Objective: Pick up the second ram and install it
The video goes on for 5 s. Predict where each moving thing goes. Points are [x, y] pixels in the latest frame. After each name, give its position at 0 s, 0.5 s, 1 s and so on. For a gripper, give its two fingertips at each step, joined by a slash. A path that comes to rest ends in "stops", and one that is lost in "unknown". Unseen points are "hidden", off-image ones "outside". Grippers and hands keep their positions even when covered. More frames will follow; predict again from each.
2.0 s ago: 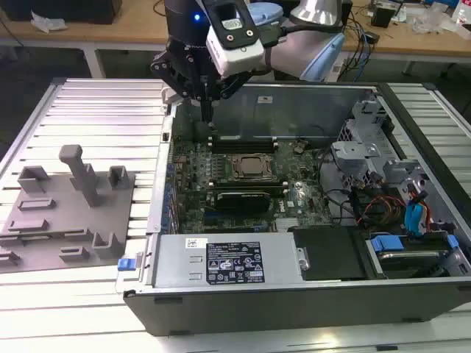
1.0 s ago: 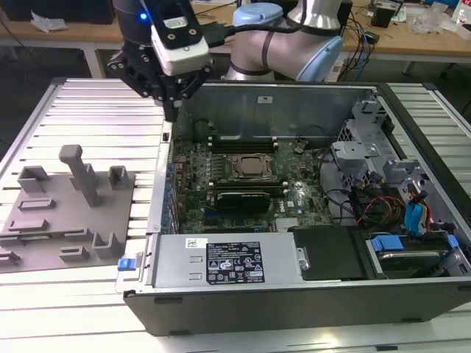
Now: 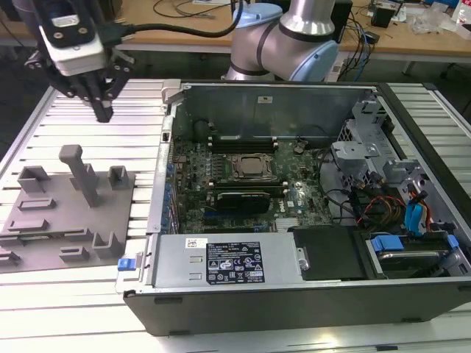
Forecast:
black robot gripper: [101, 122]/[107, 121] [79, 123]/[85, 123] [52, 128]/[58, 128] [27, 135]/[33, 135] outside outside outside outside outside outside [0, 157]/[2, 155]

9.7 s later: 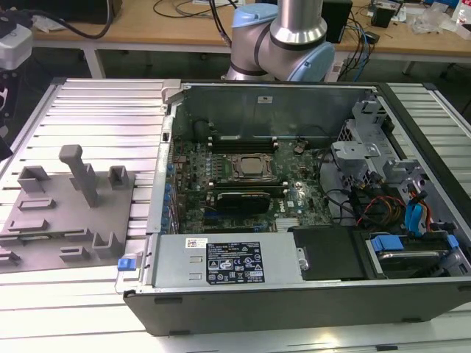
black robot gripper: [1, 160]/[7, 157] [3, 160]/[8, 157] [3, 160]/[9, 156] [3, 161]/[11, 155] [1, 161]/[12, 153] [0, 163]/[12, 151] [1, 162]/[13, 149] [3, 160]/[14, 145] [1, 164]/[12, 149] [1, 170]/[12, 155] [3, 177]/[13, 163]

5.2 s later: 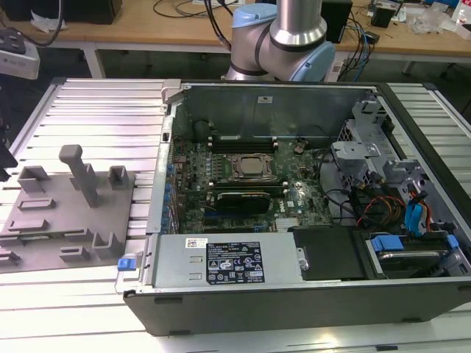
black robot gripper: [4, 180]/[14, 165] [6, 184]/[16, 170] [8, 188]/[17, 174] [10, 191]/[19, 177] [14, 195]/[22, 181] [16, 198]/[24, 184] [19, 201]/[27, 187] [22, 205]/[29, 191] [24, 209]/[32, 195] [27, 212]/[34, 199] [29, 216]/[36, 203]

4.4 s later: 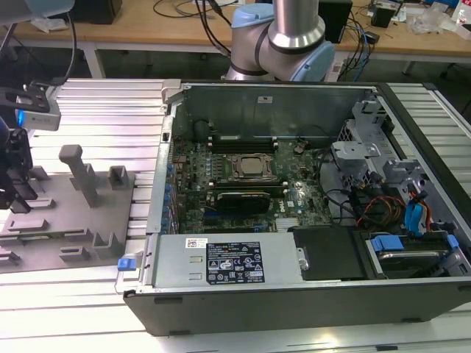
black robot gripper: [27, 212]/[34, 199] [28, 215]/[36, 202] [30, 219]/[37, 205] [32, 222]/[39, 208] [34, 226]/[40, 212] [35, 229]/[41, 216] [34, 235]/[41, 222] [37, 240]/[44, 227] [43, 243]/[49, 230] [44, 243]/[49, 232] [46, 240]/[48, 235]

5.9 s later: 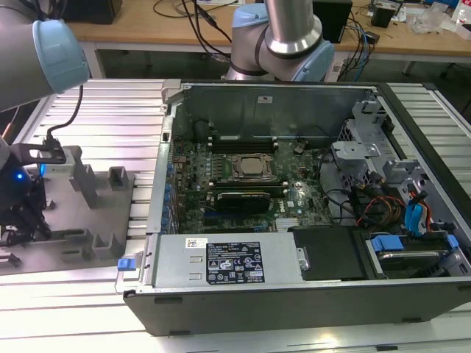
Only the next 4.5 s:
green RAM stick: [43, 236] [40, 233] [38, 230] [36, 227] [31, 221] [24, 213] [19, 205] [12, 192] [6, 179] [1, 171]
black robot gripper: [46, 238]/[48, 234] [44, 234]/[45, 231] [41, 231]/[43, 227] [39, 228]/[40, 224] [34, 222]/[35, 218] [27, 214]/[28, 211] [21, 207]/[23, 204] outside outside outside

